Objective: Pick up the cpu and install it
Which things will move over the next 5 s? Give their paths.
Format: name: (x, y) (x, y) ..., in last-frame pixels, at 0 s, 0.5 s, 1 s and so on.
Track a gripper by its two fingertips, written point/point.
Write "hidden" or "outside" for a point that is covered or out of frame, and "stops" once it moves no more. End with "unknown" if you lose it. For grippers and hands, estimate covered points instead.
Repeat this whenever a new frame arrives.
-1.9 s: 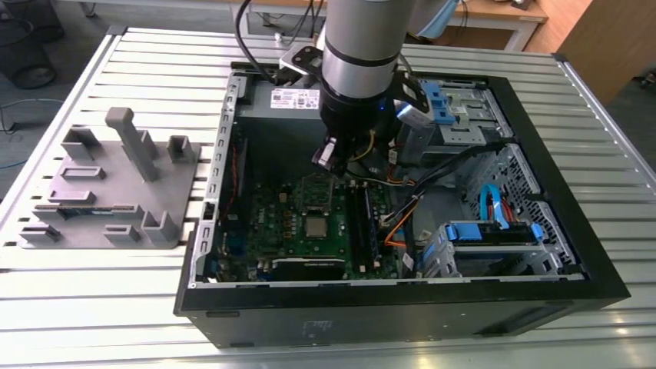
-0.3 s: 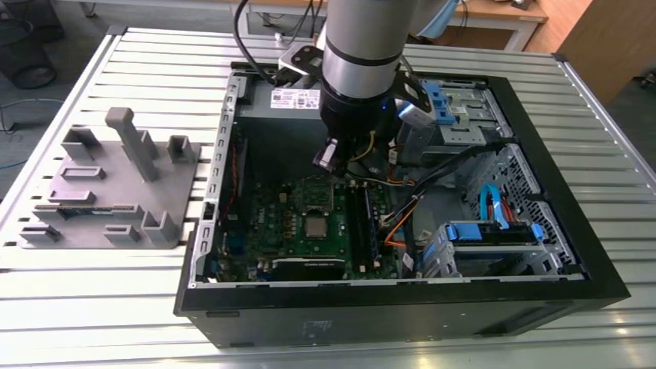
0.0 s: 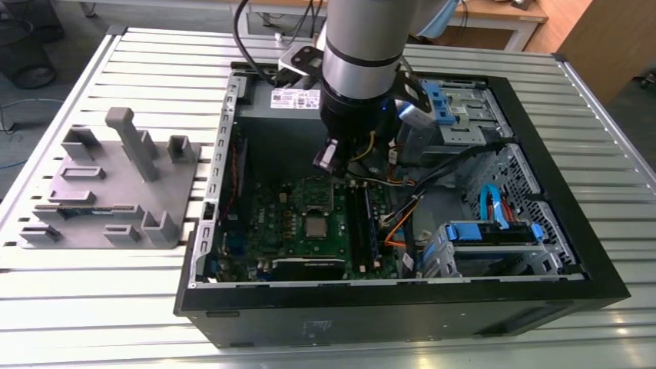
metal CPU socket load plate: (316, 194) (316, 194) (316, 195) (316, 197) (316, 199) (316, 203) (316, 214) (316, 228) stops
gripper: (345, 185)/(345, 186) (345, 187)/(345, 188) (346, 190)/(345, 190) (346, 193)/(346, 193) (346, 196)/(346, 196) (347, 199)/(346, 199) (347, 202)/(347, 202) stops

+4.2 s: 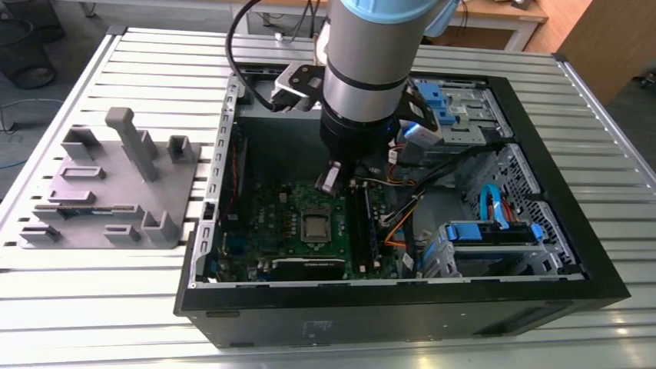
gripper: (347, 203)/(347, 204) (344, 203)/(344, 204) (344, 203)/(344, 204) (344, 203)/(344, 204) (343, 205)/(343, 205) (341, 206)/(341, 207) (335, 208)/(335, 208) stops

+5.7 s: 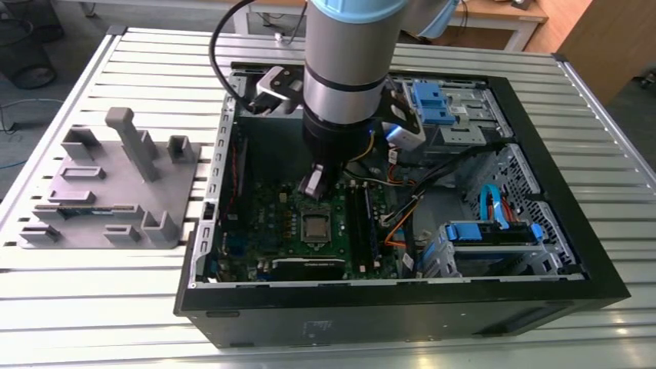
gripper: (333, 208)/(333, 208) (334, 207)/(333, 207) (333, 206)/(333, 207) (334, 204)/(333, 205) (334, 204)/(334, 204) (334, 202)/(334, 202) (334, 200)/(334, 201) (334, 200)/(334, 200) stops

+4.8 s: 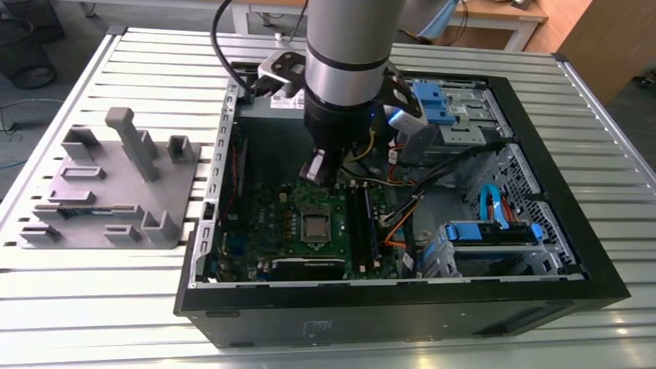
gripper: (334, 196)/(334, 196) (334, 193)/(334, 193) (336, 189)/(335, 190) (337, 186)/(337, 186) (339, 183)/(338, 183) stops

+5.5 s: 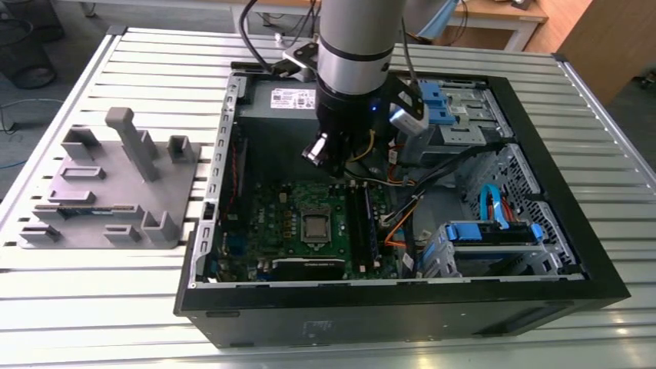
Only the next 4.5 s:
gripper: (342, 186)/(342, 187) (343, 189)/(342, 189) (343, 192)/(343, 192) (343, 195)/(343, 195) (343, 197)/(343, 197) (343, 198)/(342, 198) (343, 198)/(342, 198) (343, 200)/(342, 200) (343, 204)/(343, 205) (344, 210)/(344, 210)

